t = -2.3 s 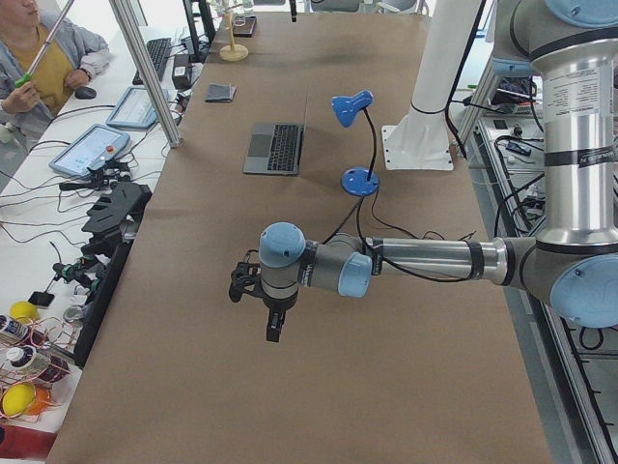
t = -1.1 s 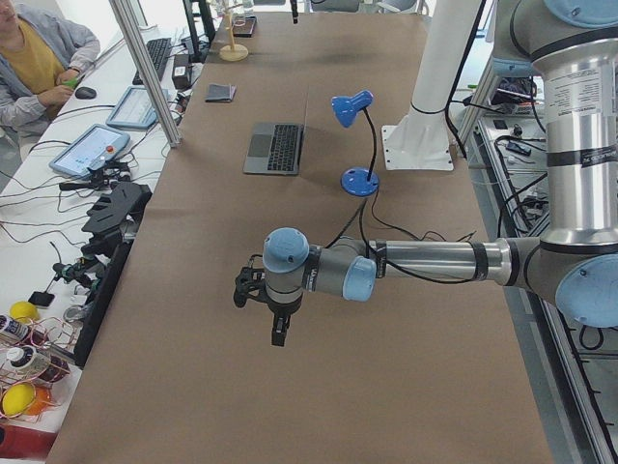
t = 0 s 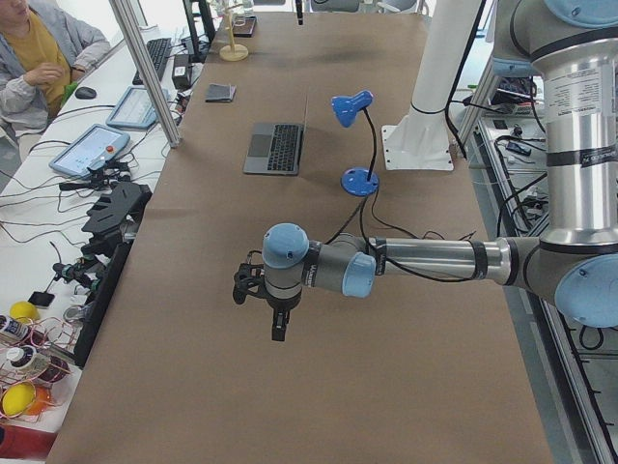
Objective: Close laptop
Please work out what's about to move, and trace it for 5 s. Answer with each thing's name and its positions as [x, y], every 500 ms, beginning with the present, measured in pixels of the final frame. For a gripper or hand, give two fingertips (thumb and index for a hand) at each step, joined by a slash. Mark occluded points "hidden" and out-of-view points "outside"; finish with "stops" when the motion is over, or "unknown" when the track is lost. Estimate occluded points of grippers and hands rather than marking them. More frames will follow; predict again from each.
left gripper: [278, 340]/[279, 337] [280, 314]/[281, 311] [282, 288]/[283, 286] [284, 262]/[285, 260] [277, 215]/[278, 213] [272, 170]/[273, 168] [292, 164]/[292, 162] [312, 158]/[312, 156] [310, 152]/[310, 150] [303, 146]/[303, 144] [295, 143]/[295, 141]
right gripper: [300, 25]/[300, 23] [300, 26]/[300, 24] [300, 28]/[300, 26] [300, 29]/[300, 27] [304, 49]/[304, 47] [309, 69]/[309, 67] [319, 73]/[319, 71] [330, 78]/[330, 76] [321, 80]/[321, 78] [308, 82]/[308, 80] [296, 80]/[296, 78]
hand on the left: [58, 66]/[65, 71] [61, 62]/[68, 67] [64, 59]/[71, 63] [68, 55]/[74, 59] [67, 57]/[74, 61] [67, 58]/[74, 63] [72, 62]/[79, 66] [77, 65]/[84, 69] [66, 55]/[69, 54] [52, 42]/[50, 36] [35, 28]/[30, 20]

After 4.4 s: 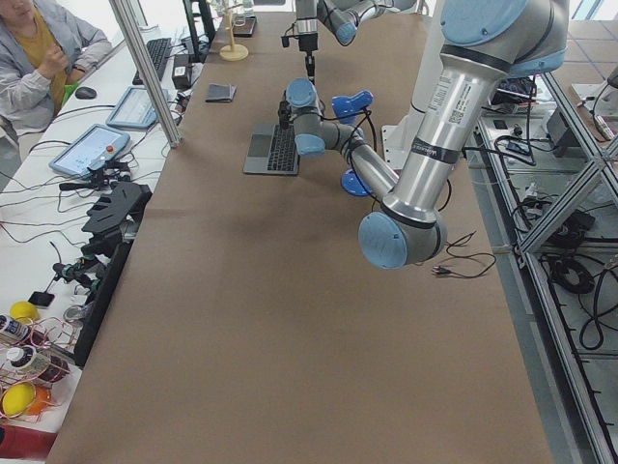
left gripper: [305, 146]/[305, 144] [297, 144]/[297, 142] [283, 144]/[283, 142] [265, 146]/[266, 144] [254, 154]/[255, 152] [246, 165]/[247, 163] [235, 160]/[236, 158] [229, 192]/[231, 190] [228, 243]/[229, 240] [226, 293]/[227, 291] [238, 322]/[240, 320]
right gripper: [311, 82]/[311, 80] [299, 80]/[299, 78] [284, 85]/[284, 83] [267, 93]/[267, 91] [258, 102]/[258, 101] [254, 112]/[254, 110] [248, 106]/[248, 104] [256, 84]/[256, 82] [271, 57]/[271, 55] [286, 30]/[286, 28] [293, 20]/[293, 18]
hand on the left: [56, 45]/[54, 40] [38, 31]/[34, 23] [32, 26]/[27, 18] [32, 27]/[26, 18] [31, 27]/[25, 20] [30, 26]/[23, 22] [33, 35]/[27, 30] [30, 36]/[24, 30] [24, 31]/[18, 25] [17, 27]/[11, 21] [23, 32]/[19, 29]

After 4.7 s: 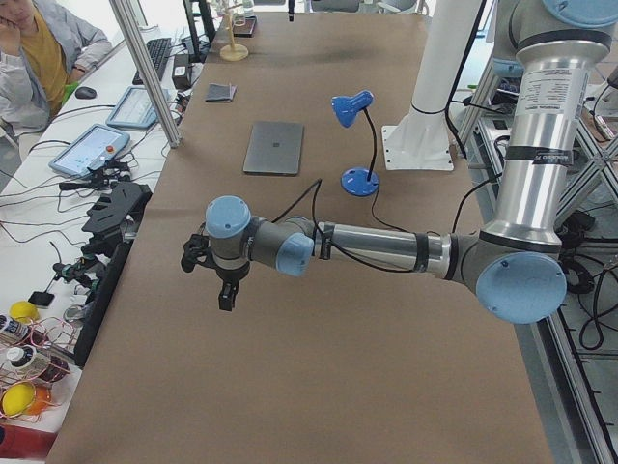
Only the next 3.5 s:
left gripper: [225, 310]/[227, 307] [245, 329]/[247, 326] [265, 347]/[266, 344] [279, 360]/[280, 357] [277, 357]/[278, 354] [277, 354]/[278, 351] [276, 350]/[277, 347] [275, 347]/[276, 344]
hand on the left: [15, 25]/[9, 19] [26, 35]/[25, 33] [37, 46]/[40, 47] [48, 54]/[55, 59] [59, 59]/[66, 64] [62, 69]/[69, 74] [64, 80]/[70, 84] [65, 90]/[71, 94]

